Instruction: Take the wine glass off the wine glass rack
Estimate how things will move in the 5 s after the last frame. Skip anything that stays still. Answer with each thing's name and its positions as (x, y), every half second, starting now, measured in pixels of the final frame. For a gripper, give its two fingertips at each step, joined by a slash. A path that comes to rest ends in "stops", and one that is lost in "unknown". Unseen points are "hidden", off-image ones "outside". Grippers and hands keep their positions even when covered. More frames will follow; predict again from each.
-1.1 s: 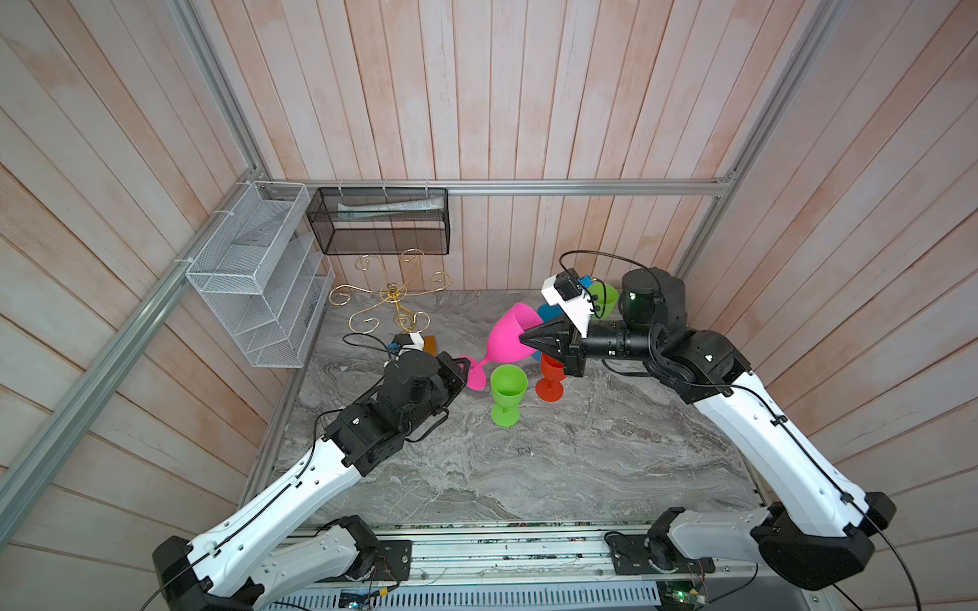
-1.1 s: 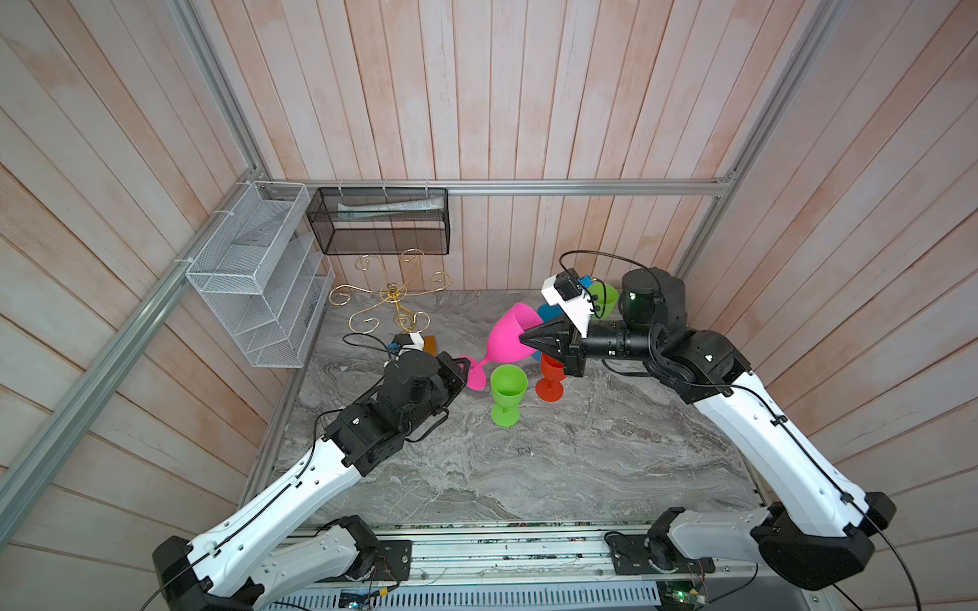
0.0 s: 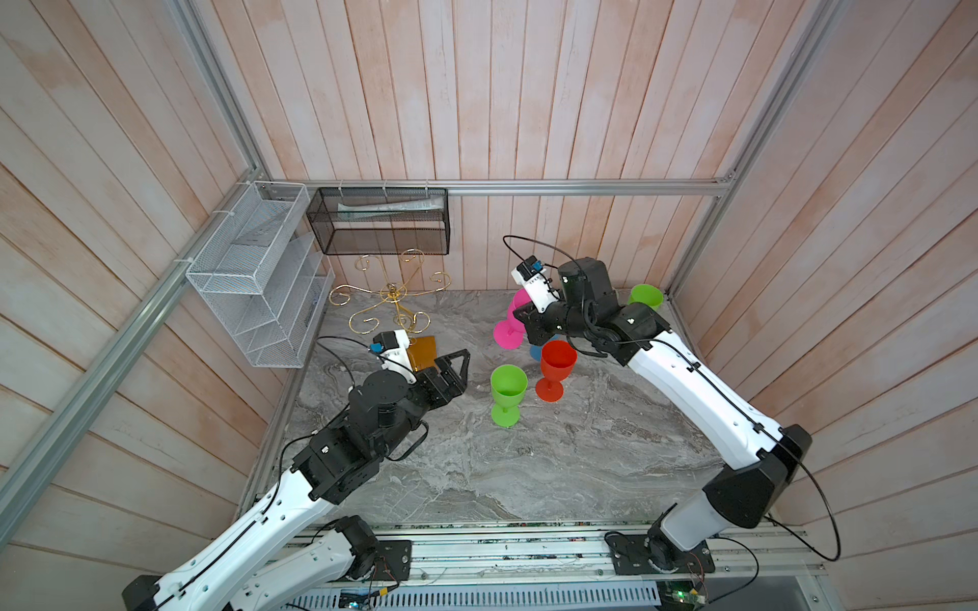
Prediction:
pink plastic wine glass: (518, 316) (513, 319) (507, 327) (505, 334) stops
robot's left gripper: (436, 368)/(467, 353) (427, 364)/(468, 367) (389, 365)/(436, 368) (354, 385)/(402, 378) (339, 398)/(387, 384) (334, 398)/(382, 383) (338, 393)/(386, 379) (329, 387)/(373, 368) (334, 382)/(372, 364) (328, 388)/(366, 373) (335, 384)/(372, 374)
robot's right gripper: (515, 314)/(515, 314) (501, 316)/(501, 316) (492, 321)/(493, 321) (491, 328)/(491, 328) (486, 332)/(487, 331) (481, 338)/(492, 330) (484, 318)/(505, 304) (565, 321)/(594, 311) (631, 361)/(663, 364) (635, 379)/(667, 384) (636, 381)/(668, 386)

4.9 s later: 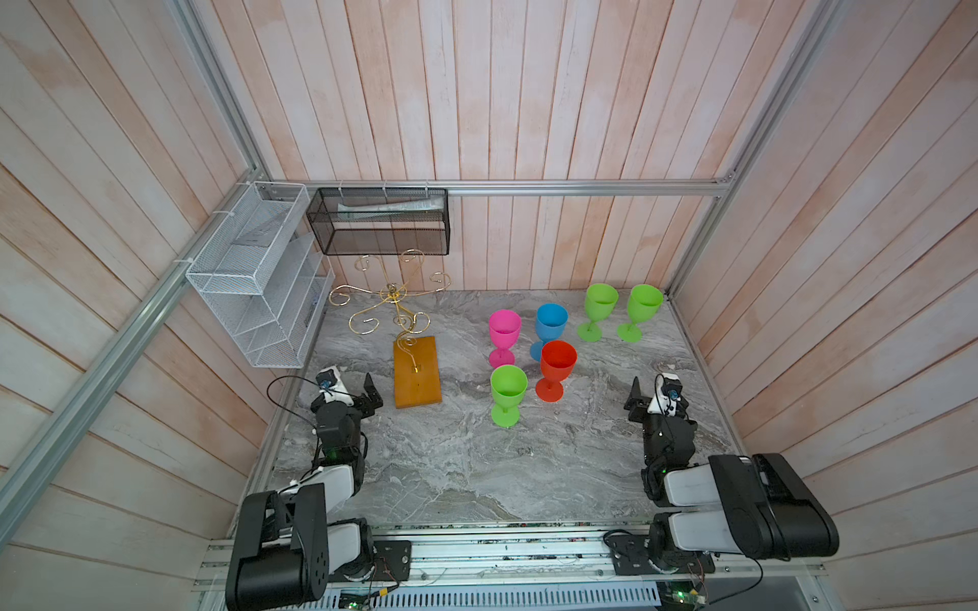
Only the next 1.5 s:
robot's left gripper: (331, 387)/(368, 375) (357, 376)/(393, 372) stops

